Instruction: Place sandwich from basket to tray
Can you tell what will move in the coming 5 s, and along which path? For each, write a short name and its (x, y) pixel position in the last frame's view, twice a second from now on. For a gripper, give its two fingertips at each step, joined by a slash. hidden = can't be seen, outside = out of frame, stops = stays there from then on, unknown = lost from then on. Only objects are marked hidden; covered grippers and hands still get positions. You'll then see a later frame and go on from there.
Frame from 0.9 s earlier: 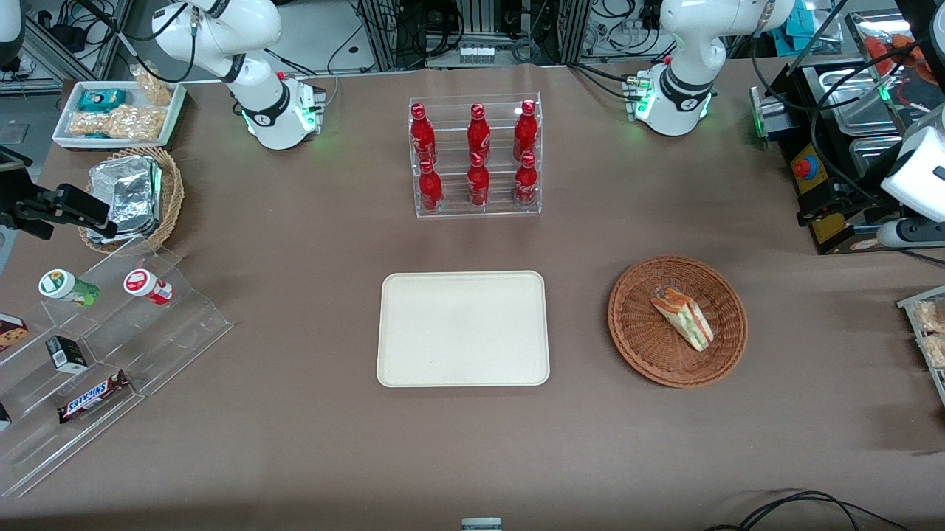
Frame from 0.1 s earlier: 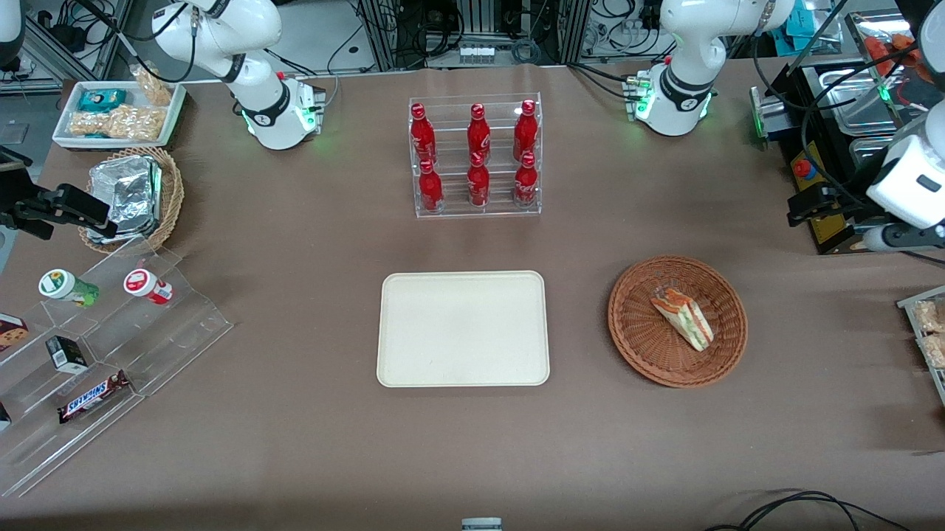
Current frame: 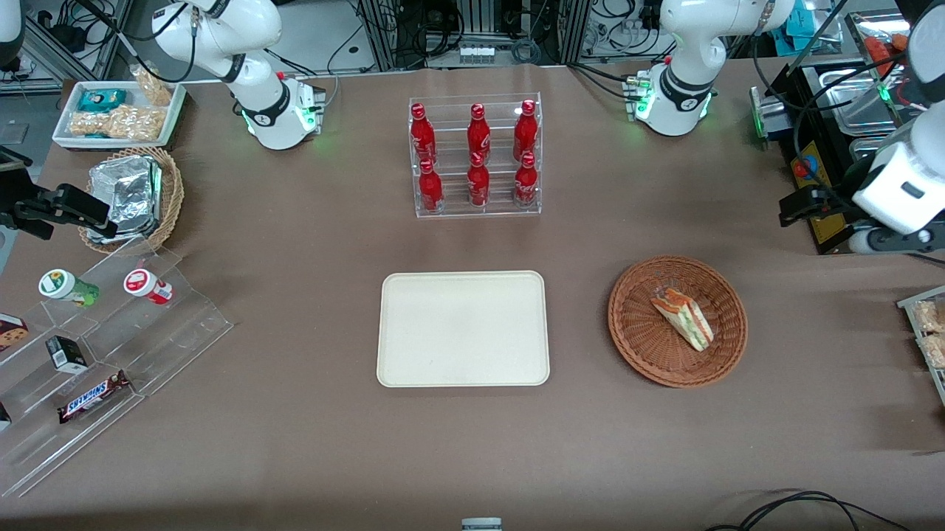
wrapped triangular sandwich: (684, 319) (684, 319) (684, 319) (684, 319) (689, 314) (646, 313) (554, 326) (503, 334) (485, 337) (467, 339) (464, 339)
gripper: (783, 222)/(841, 218) (724, 266)/(772, 260) (685, 298)/(716, 271) (680, 322)/(702, 291) (687, 313)/(693, 304) (662, 306)/(667, 302) (552, 321)/(558, 320) (484, 313)/(489, 313) (465, 325)/(470, 325) (451, 326)/(480, 321) (504, 286)/(552, 275)

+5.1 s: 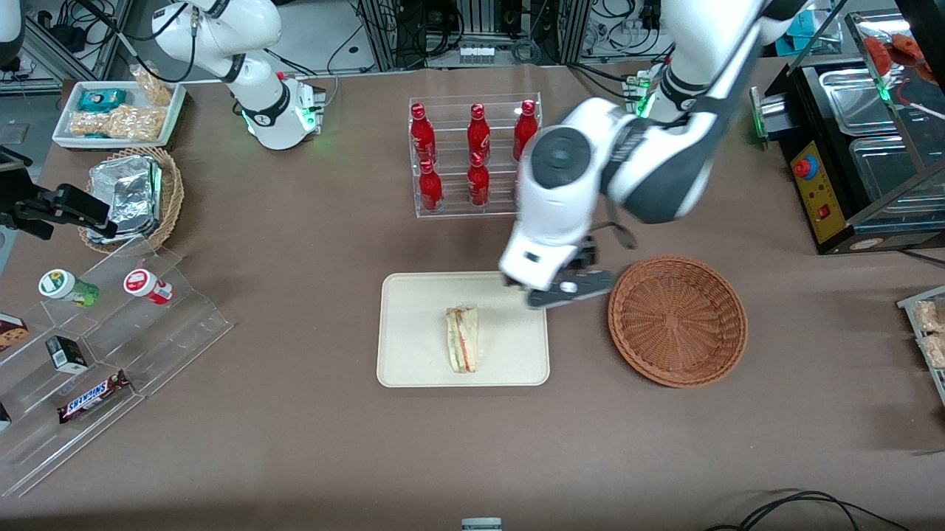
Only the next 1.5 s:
gripper: (523, 287)/(571, 274) (630, 289)/(678, 272) (710, 255)/(763, 245) (770, 234)/(827, 229)

